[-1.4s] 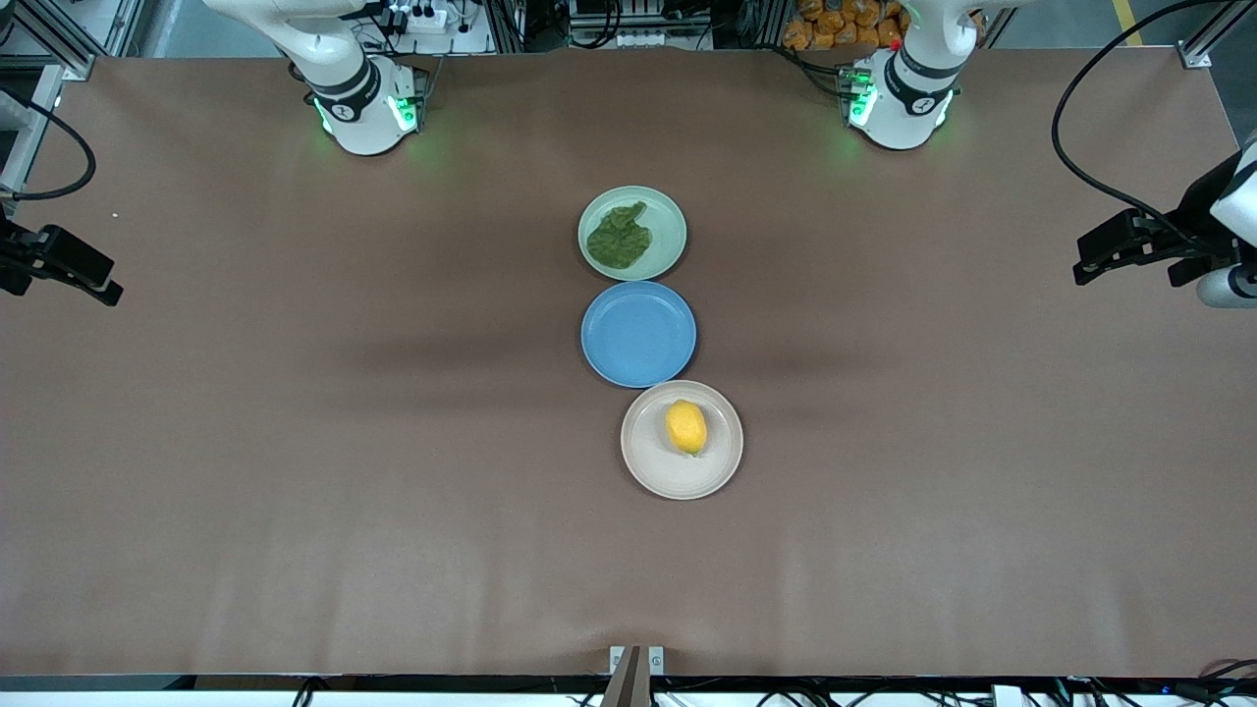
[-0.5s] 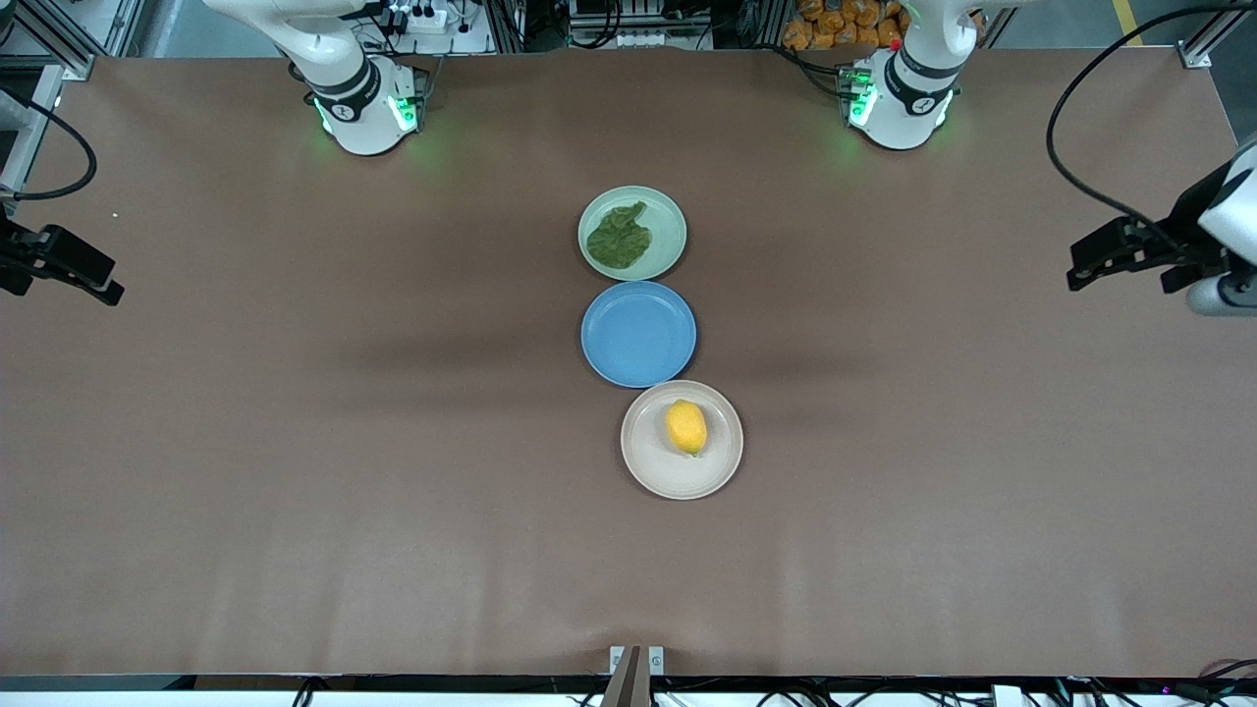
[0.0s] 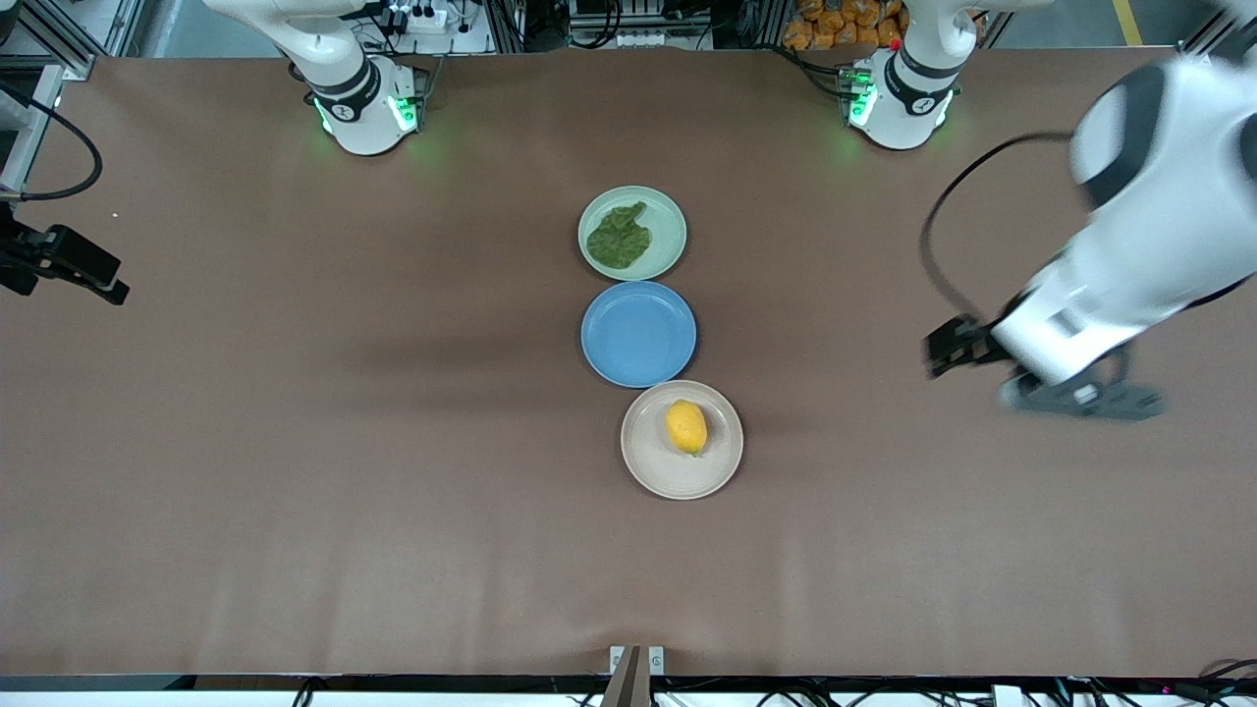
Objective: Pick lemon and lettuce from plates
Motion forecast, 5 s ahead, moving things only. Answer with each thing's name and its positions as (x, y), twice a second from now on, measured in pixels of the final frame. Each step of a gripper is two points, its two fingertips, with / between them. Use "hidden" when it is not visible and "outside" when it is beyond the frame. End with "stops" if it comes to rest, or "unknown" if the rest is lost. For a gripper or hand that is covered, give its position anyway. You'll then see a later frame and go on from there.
yellow lemon: (685, 426) (685, 426) (685, 426) (685, 426) hidden hidden (689, 422) (750, 434) (944, 421) (915, 434) (908, 436)
robot's left gripper: (936, 371)/(1013, 378) (759, 414)/(822, 410) (691, 416)/(748, 416) (674, 423)/(730, 425) (660, 419)/(712, 422) (665, 422)/(715, 424) (669, 423)/(705, 426) (719, 428)/(761, 430) (921, 418)/(965, 420) (894, 436)/(930, 437) (895, 448)/(950, 449)
robot's right gripper: (38, 288)/(122, 297) (88, 289)/(169, 298) (199, 289)/(271, 304) (302, 295)/(367, 315) (398, 308)/(454, 331) (468, 290)/(518, 315) (536, 277)/(580, 304) (577, 256)/(619, 283) (598, 236)/(639, 261) (600, 226)/(640, 249) (604, 224)/(643, 247)

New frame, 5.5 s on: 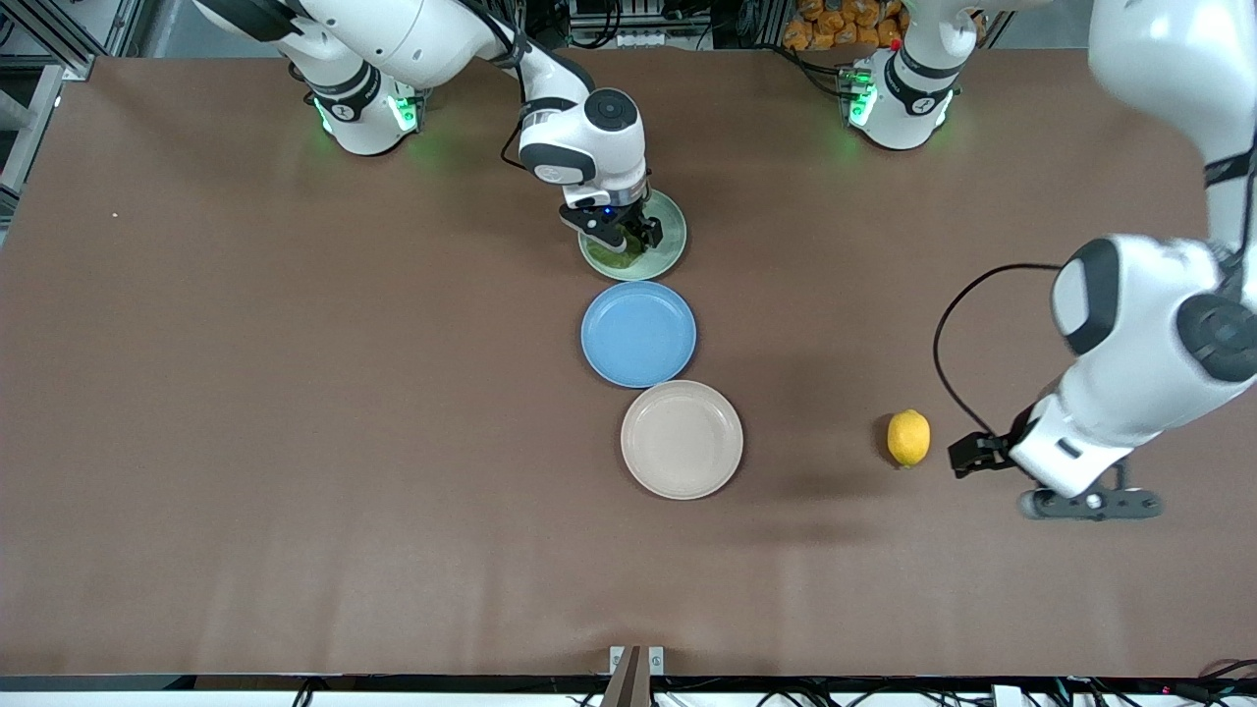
green lettuce leaf: (619, 238) (619, 238) (620, 239) (623, 241) (620, 245) (598, 253) (567, 274) (489, 329) (403, 369) (324, 375) (307, 373)
robot's left gripper: (960, 472)/(1029, 472) (1010, 430)/(1086, 428) (1053, 382)/(1136, 378) (1051, 346)/(1135, 343) (1074, 312)/(1161, 308) (1084, 289)/(1173, 284) (1082, 289)/(1170, 284) (1092, 289)/(1180, 283) (1097, 287)/(1185, 278) stops
robot's right gripper: (605, 227)/(643, 249) (610, 232)/(641, 248) (620, 239)/(632, 246) (622, 242)/(631, 247) (623, 242)/(632, 247) (601, 243)/(609, 247) (561, 271)/(569, 275) (489, 321)/(498, 325) (396, 361)/(405, 363) (312, 371)/(321, 372) (303, 364)/(311, 365)

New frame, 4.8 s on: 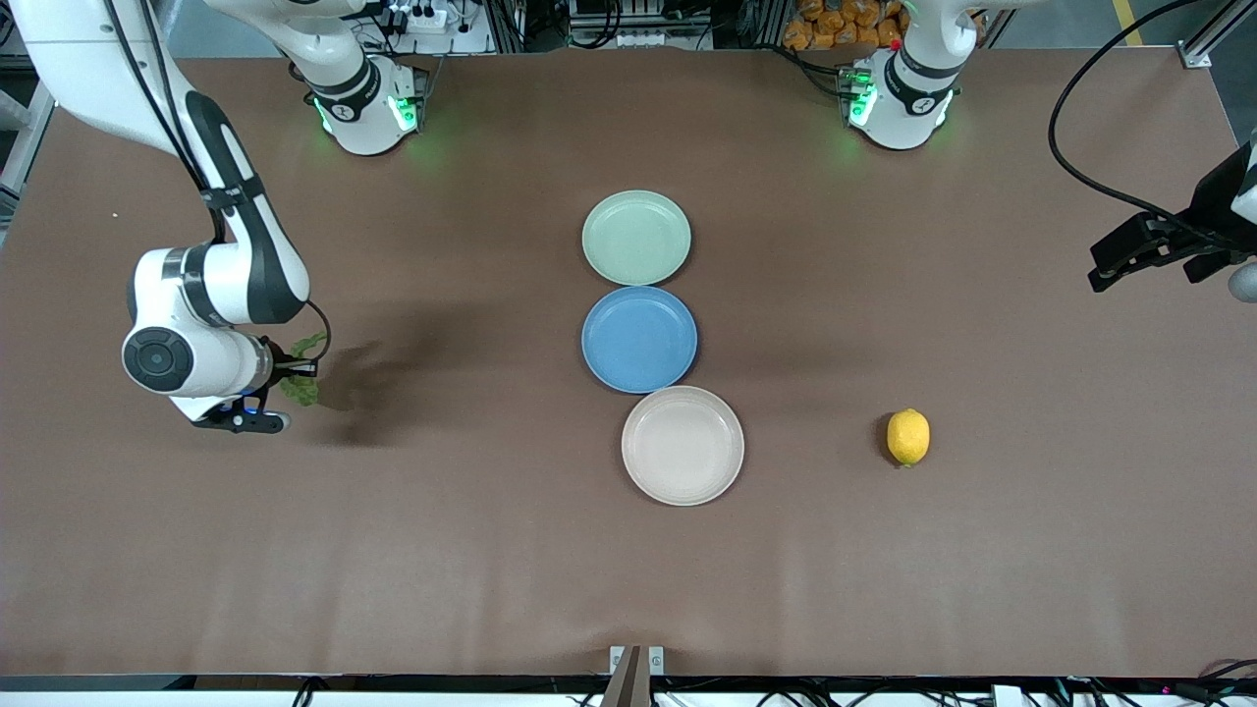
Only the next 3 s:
green lettuce leaf: (301, 373) (319, 371) (327, 371) stops
robot's left gripper: (1097, 285)/(1184, 275) (1110, 275)/(1198, 265) (1112, 274)/(1201, 263) (1112, 274)/(1201, 263) (1123, 274)/(1211, 262) (1134, 274)/(1222, 260) (1118, 272)/(1206, 261)
robot's right gripper: (291, 366)/(299, 366) (315, 362)/(323, 363) (284, 364)/(321, 371) (247, 363)/(303, 371) (229, 378)/(292, 385) (173, 362)/(246, 367) (116, 331)/(195, 337)

